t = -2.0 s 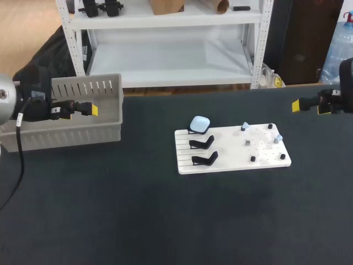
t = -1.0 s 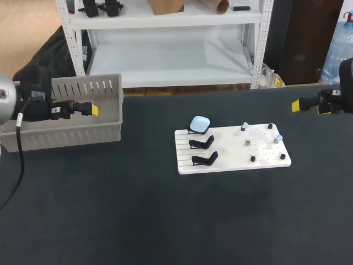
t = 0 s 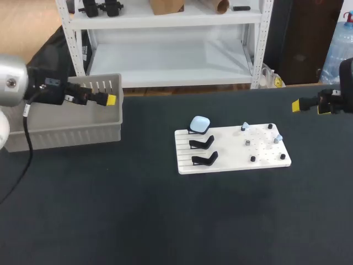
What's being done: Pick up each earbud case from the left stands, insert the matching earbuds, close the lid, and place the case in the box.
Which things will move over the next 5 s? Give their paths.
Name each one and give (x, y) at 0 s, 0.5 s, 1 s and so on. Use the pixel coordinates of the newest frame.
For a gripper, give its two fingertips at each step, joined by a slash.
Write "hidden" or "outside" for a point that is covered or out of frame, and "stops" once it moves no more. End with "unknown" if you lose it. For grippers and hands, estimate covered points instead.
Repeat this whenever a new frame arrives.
robot's left gripper: (94, 93)/(114, 100) (126, 88)/(137, 105) (151, 94)/(155, 113) (167, 108)/(167, 125) (179, 116)/(180, 129) (187, 119)/(187, 129) (192, 119)/(192, 128) (196, 121)/(196, 130) (198, 122)/(199, 130) stops

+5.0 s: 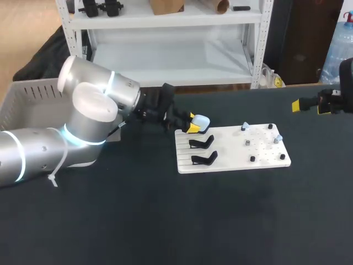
light blue earbud case: (200, 123) (197, 116) (204, 121) (204, 126) (204, 126) (205, 126) (207, 124) (207, 124) (208, 127) stops
robot's left gripper: (199, 123)/(199, 128) (197, 116)/(196, 122) (204, 121)/(204, 127) (204, 126)/(204, 132) (204, 126)/(204, 132) (204, 126)/(205, 132) (207, 123)/(207, 130) (207, 123)/(207, 130) (209, 126)/(209, 132) stops
robot's right gripper: (295, 108)/(319, 111) (295, 108)/(319, 111) (295, 108)/(319, 111) (295, 108)/(319, 111) (295, 108)/(319, 111) (295, 108)/(319, 110) (304, 109)/(328, 111) (299, 115)/(322, 115) (282, 130)/(304, 124) (259, 136)/(281, 128) (235, 145)/(259, 137)

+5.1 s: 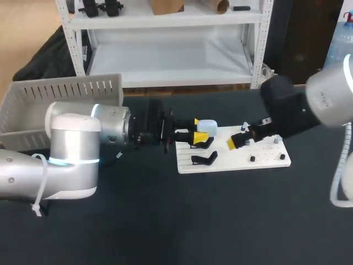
robot's right gripper: (231, 146)/(255, 137) (216, 143)/(241, 135) (209, 137)/(235, 130) (209, 136)/(235, 129) (210, 134)/(235, 128) (209, 132)/(234, 126) (209, 125)/(235, 119) (210, 131)/(236, 124) (212, 133)/(238, 127) (211, 127)/(237, 121) (231, 116)/(258, 108)

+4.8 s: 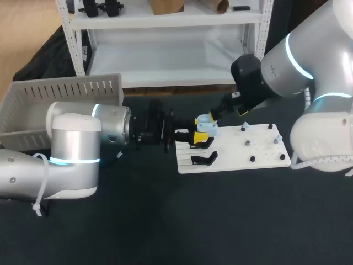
light blue earbud: (279, 139) hidden hidden hidden hidden (279, 139) (279, 139) (279, 139) (279, 138) (272, 131) (261, 124)
robot's right gripper: (214, 119)/(240, 112) (262, 125)/(291, 114) (276, 140)/(305, 126) (274, 142)/(293, 132) (275, 140)/(288, 134) (277, 141)/(287, 136) (278, 141)/(287, 137) (278, 142)/(286, 138) (279, 140)/(284, 138) (283, 131)/(288, 129) (259, 128)/(265, 125)

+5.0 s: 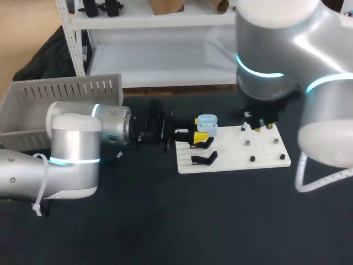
light blue earbud: (261, 124) (233, 124) (229, 122) (225, 123) (220, 123) (217, 123) (215, 123) (213, 123) (208, 123) (204, 124) (204, 127)
robot's right gripper: (259, 128)/(265, 125) (232, 127)/(238, 125) (228, 125)/(235, 124) (225, 123)/(231, 123) (219, 124)/(226, 124) (222, 125)/(228, 126) (217, 120)/(222, 123) (217, 123)/(221, 126) (213, 122)/(216, 125) (207, 123)/(211, 126) (208, 125)/(211, 128)

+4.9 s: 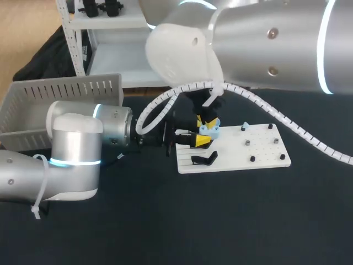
robot's right gripper: (207, 125)/(211, 128) (209, 126)/(212, 129) (210, 125)/(214, 128) (212, 125)/(216, 128) (212, 126)/(215, 129) (207, 122)/(215, 129) (221, 102)/(231, 110) (243, 100)/(261, 106) (249, 113)/(263, 118) (244, 117)/(257, 120) (243, 127)/(256, 130)

